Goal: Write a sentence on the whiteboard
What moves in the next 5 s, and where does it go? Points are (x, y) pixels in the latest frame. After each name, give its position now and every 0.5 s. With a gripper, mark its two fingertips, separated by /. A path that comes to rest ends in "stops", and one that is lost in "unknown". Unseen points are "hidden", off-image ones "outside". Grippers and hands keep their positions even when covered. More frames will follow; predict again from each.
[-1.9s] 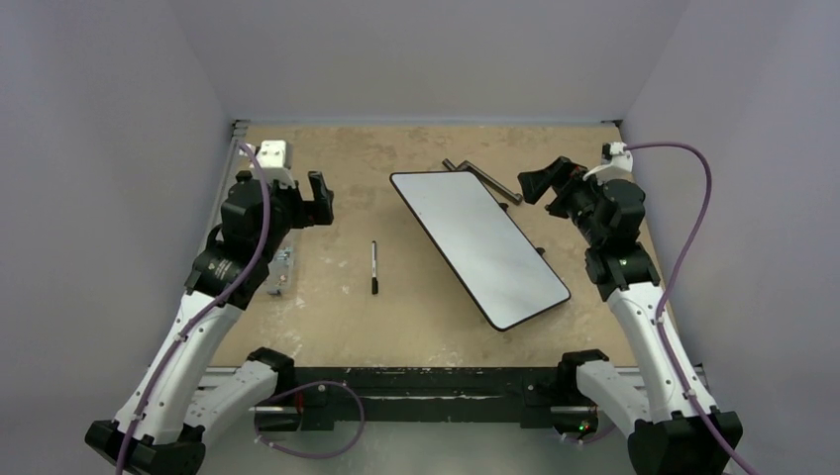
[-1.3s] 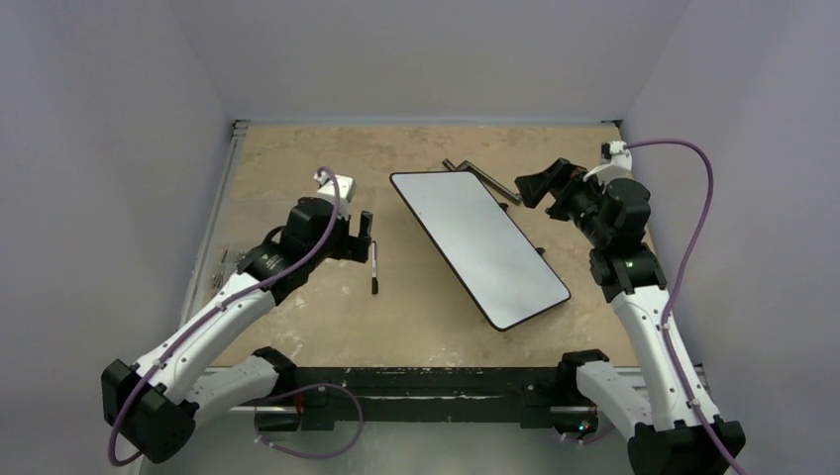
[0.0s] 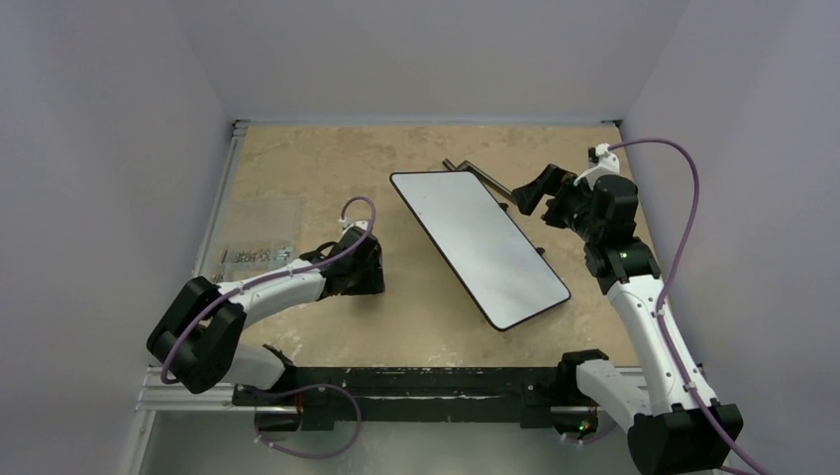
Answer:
whiteboard with black rim: (480, 244) (480, 244) (480, 244) (480, 244) (480, 244) (470, 245) (445, 247) (417, 245) (399, 235) (379, 219) (377, 209)
white marker pen: hidden hidden hidden (356, 253) (343, 256) (323, 255) (312, 250) (317, 235) (337, 179) (329, 173) (327, 184)
black marker cap: hidden hidden hidden (353, 274) (341, 278) (320, 278) (308, 273) hidden hidden hidden hidden
robot's left gripper: (364, 289)/(382, 287) (359, 289)/(378, 288) (374, 284)/(374, 284) (363, 283)/(363, 283) (338, 285)/(338, 285) (317, 281)/(317, 281) (307, 277)/(307, 277) (314, 266)/(314, 266) (333, 211)/(334, 211) (323, 201)/(323, 201) (317, 215)/(317, 215)
robot's right gripper: (514, 191)/(545, 200) (514, 191)/(545, 200) (516, 192)/(547, 202) (538, 220)/(569, 237) (552, 250)/(562, 256) (543, 254)/(546, 255) (508, 262)/(510, 263) (485, 277)/(486, 278) (456, 293)/(457, 293) (415, 293)/(415, 293) (385, 286)/(385, 286)

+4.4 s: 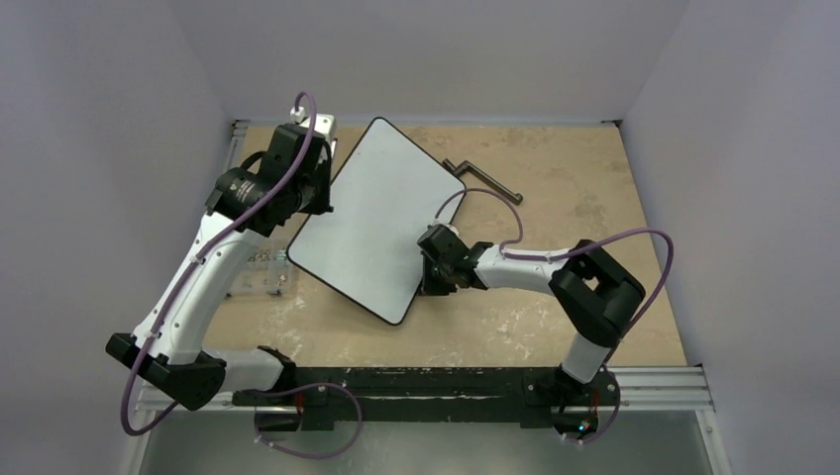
whiteboard with black rim: (379, 220) (377, 210) (375, 203) stops
white marker pen: (329, 172) (327, 183) (333, 191) (373, 197) (405, 213) (413, 226) (420, 239) (425, 244) (427, 244) (428, 244) hidden
black marker cap: hidden hidden (325, 217) (359, 221) (384, 235) (390, 242) (395, 250) (398, 253) (399, 252) (400, 253) hidden
robot's left gripper: (324, 198)/(324, 198) (317, 213)/(317, 213) (321, 220)/(321, 220) (362, 228)/(362, 228) (385, 241)/(385, 241) (393, 249)/(393, 249) (396, 253)/(396, 253) stops
robot's right gripper: (421, 293)/(421, 293) (387, 287)/(387, 287) (393, 294)/(410, 291) (418, 244)/(427, 236) (417, 258)/(417, 246) (423, 269)/(421, 260) (416, 260)/(418, 256) (413, 254)/(415, 251) stops

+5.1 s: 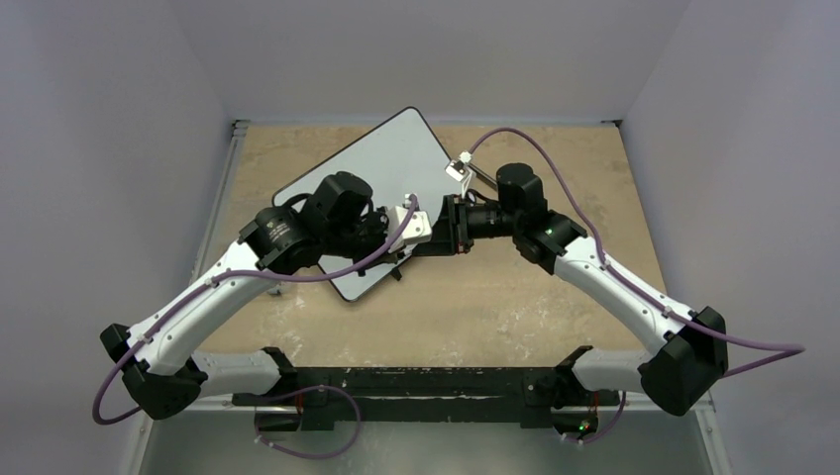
white marker pen: hidden hidden hidden hidden hidden hidden (470, 231) (520, 211) (579, 194) (593, 192) (589, 192)
robot's left gripper: (397, 258)/(397, 258) (397, 258)/(397, 259) (395, 257)/(395, 258) (386, 238)/(394, 259) (395, 254)/(396, 257) (407, 238)/(408, 241) (391, 227)/(392, 230) (416, 242)/(418, 244) (461, 272)/(463, 274) (465, 274)/(473, 280) (457, 254)/(475, 269)
robot's right gripper: (413, 254)/(416, 253) (413, 252)/(415, 252) (413, 252)/(413, 252) (417, 248)/(417, 248) (418, 245)/(418, 245) (435, 234)/(435, 234) (464, 231)/(465, 231) (508, 210)/(509, 210) (569, 180)/(570, 181) (584, 180)/(585, 181) (581, 180)/(582, 181)

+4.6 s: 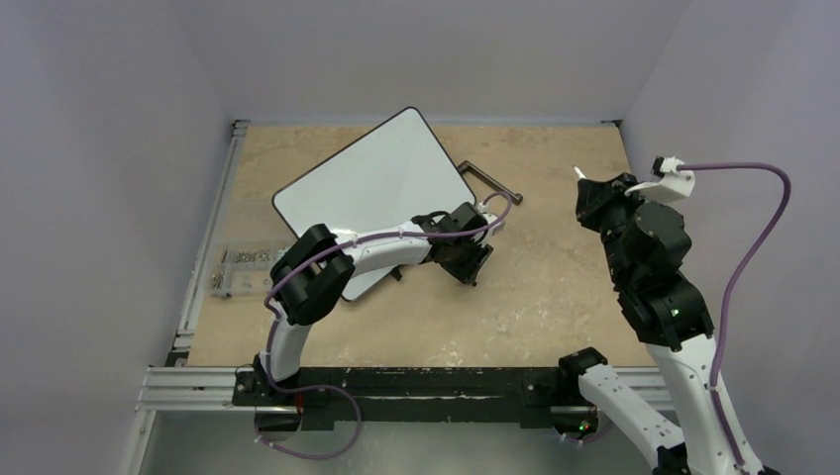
whiteboard with black rim: (375, 203) (375, 203) (375, 203) (375, 203) (375, 203) (375, 203) (375, 203) (385, 208) (398, 214) (411, 219) (411, 220)
white marker pen: (595, 192) (588, 192) (579, 193) (565, 198) (552, 199) (535, 185) (527, 176) (519, 178) (508, 183) (495, 188) (438, 201)
robot's left gripper: (464, 273)/(474, 281) (451, 241)/(470, 258) (349, 181)/(380, 190) (324, 150)/(345, 151) (324, 158)/(334, 156) (328, 162)/(335, 160) (332, 171)/(337, 169) (339, 168)/(339, 167) (343, 169)/(343, 169) (376, 181)/(376, 181) (375, 184)/(375, 184)
robot's right gripper: (583, 180)/(584, 181) (579, 181)/(580, 181) (571, 185)/(572, 185) (555, 192)/(556, 192) (543, 194)/(544, 195) (524, 183)/(524, 183) (517, 170)/(518, 170) (510, 170)/(511, 170) (498, 179)/(499, 179) (489, 186)/(490, 186) (432, 199)/(433, 199)

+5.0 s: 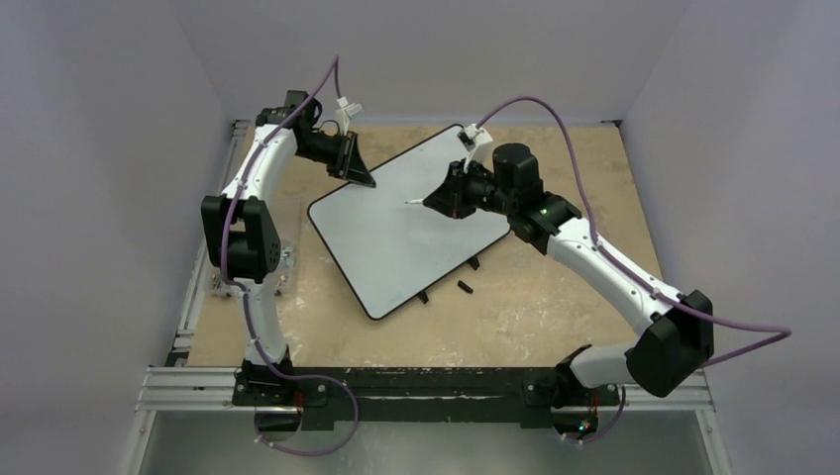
white marker pen: (433, 202) (401, 201) (369, 201) (352, 211) (350, 210) (362, 220) (363, 215) (366, 203) (367, 209) (367, 216) (368, 222)
robot's right gripper: (428, 200)/(429, 200) (396, 199)/(397, 199) (359, 201)/(360, 201) (344, 210)/(344, 209) (344, 208)/(345, 208) (354, 218)/(355, 218) (352, 217)/(352, 216) (358, 198)/(359, 198) (359, 200)/(360, 200) (359, 217)/(360, 216) (358, 219)/(358, 218)

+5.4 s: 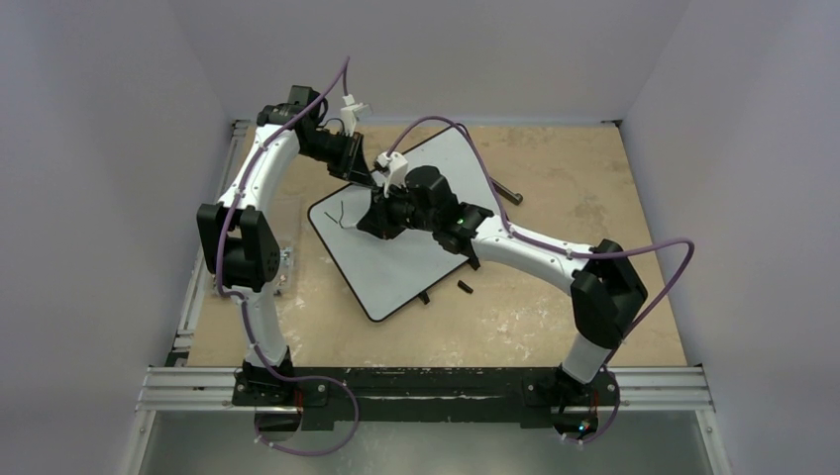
white marker pen: (369, 226) (376, 234) (376, 223) (377, 202) (379, 206) (379, 214) (384, 225) (386, 222) (384, 209) (381, 202) (378, 213)
robot's right gripper: (361, 224)/(361, 224) (370, 235)/(371, 234) (365, 223)/(366, 223) (369, 203)/(370, 202) (370, 206)/(371, 205) (369, 210)/(370, 209) (379, 227)/(379, 227) (385, 220)/(386, 220) (377, 200)/(378, 200) (371, 203)/(371, 202) (369, 213)/(370, 212)

